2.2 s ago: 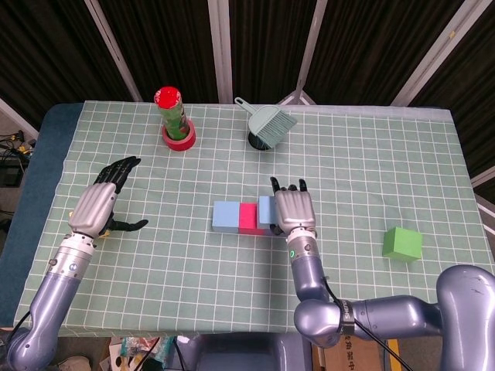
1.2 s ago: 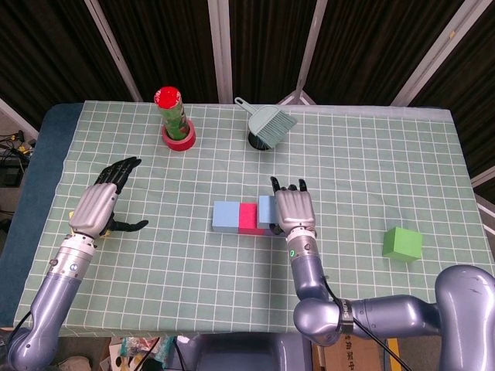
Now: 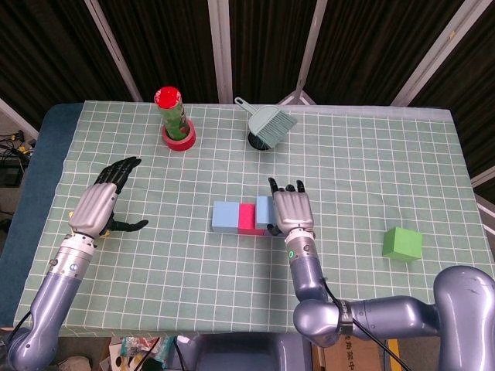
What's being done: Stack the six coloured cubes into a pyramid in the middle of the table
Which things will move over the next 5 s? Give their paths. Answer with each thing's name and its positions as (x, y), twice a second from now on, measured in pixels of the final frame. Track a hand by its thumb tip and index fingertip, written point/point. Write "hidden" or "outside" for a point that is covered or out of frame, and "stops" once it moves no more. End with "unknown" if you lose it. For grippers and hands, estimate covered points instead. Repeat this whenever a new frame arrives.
left robot hand: (148, 221)/(141, 159) (148, 222)/(141, 160) (148, 223)/(141, 161) (150, 227)/(146, 166) (142, 235)/(138, 178) (109, 243)/(100, 189) (79, 243)/(67, 192) (81, 238)/(71, 189) (81, 234)/(72, 185) (85, 230)/(76, 181) (89, 227)/(81, 179)
right robot hand: (268, 226)/(270, 178) (268, 232)/(268, 182) (293, 230)/(294, 177) (348, 228)/(356, 173) (401, 240)/(416, 185) (408, 245)/(425, 191) (405, 247)/(422, 192) (405, 246)/(423, 192) (404, 247)/(421, 194) stops

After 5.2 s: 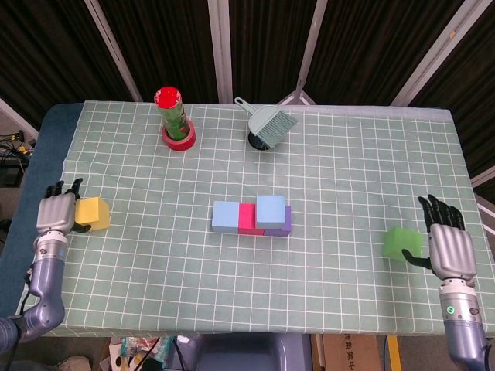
yellow cube: (90, 214) (94, 212) (111, 204) (152, 198) (200, 200) (219, 206) (225, 207) (233, 208) (236, 209) stops
left robot hand: (90, 226)/(82, 179) (96, 223)/(91, 180) (110, 216)/(110, 172) (149, 209)/(156, 163) (198, 212)/(210, 165) (219, 218)/(230, 171) (226, 218)/(237, 172) (234, 220)/(247, 174) (236, 220)/(249, 175) (238, 221)/(253, 176) (239, 222)/(255, 177)

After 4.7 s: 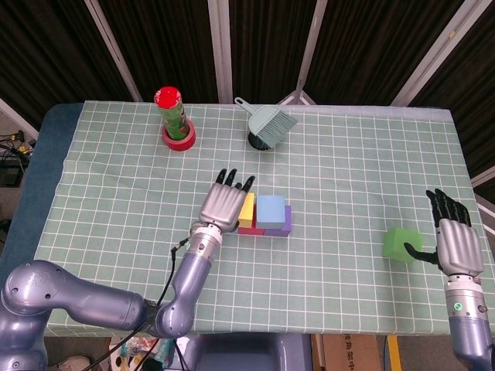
left robot hand: (238, 222)/(254, 176) (239, 223)/(255, 177) (240, 223)/(255, 179) (241, 224)/(257, 179) (243, 224)/(258, 179) (243, 223)/(258, 179) (243, 223)/(258, 179) (243, 223)/(258, 178) (242, 225)/(258, 179) (238, 229)/(257, 180) (213, 226)/(225, 171)

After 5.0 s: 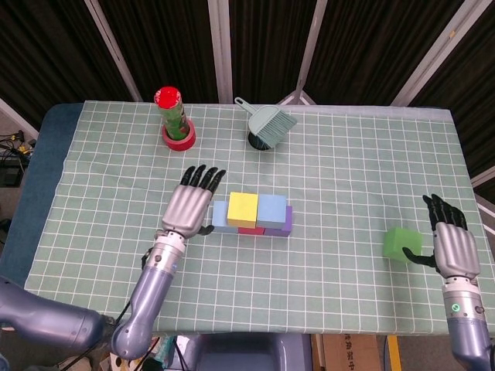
green cube: (402, 244) (402, 244) (402, 244) (402, 244) (402, 244) (402, 244) (400, 243) (396, 241) (381, 223) (341, 199) (293, 195)
left robot hand: (213, 226)/(225, 171) (166, 233)/(166, 175) (140, 233)/(134, 174) (139, 232)/(133, 173) (139, 232)/(132, 173) (140, 233)/(133, 174) (141, 233)/(134, 174) (141, 233)/(134, 174) (136, 234)/(129, 176) (126, 234)/(121, 177) (120, 231)/(116, 175)
right robot hand: (403, 248)/(423, 196) (399, 255)/(415, 204) (397, 262)/(410, 212) (404, 259)/(418, 212) (411, 261)/(427, 216) (407, 257)/(422, 214) (402, 256)/(416, 212) (395, 253)/(410, 208) (381, 236)/(394, 187) (342, 215)/(348, 157) (296, 211)/(293, 152)

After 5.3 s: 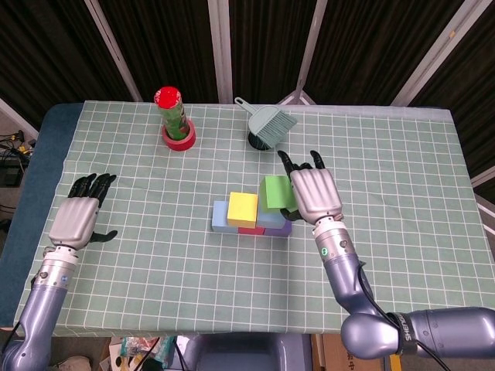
green cube: (278, 194) (271, 195) (261, 196) (255, 200) (252, 201) (256, 199) stops
left robot hand: (117, 232)/(116, 175) (120, 225)/(117, 166) stops
right robot hand: (282, 209)/(278, 151) (271, 210)/(273, 153) (261, 211)/(270, 155) (255, 215)/(263, 160) (254, 215)/(260, 160) (257, 212)/(262, 158) (258, 213)/(264, 159) stops

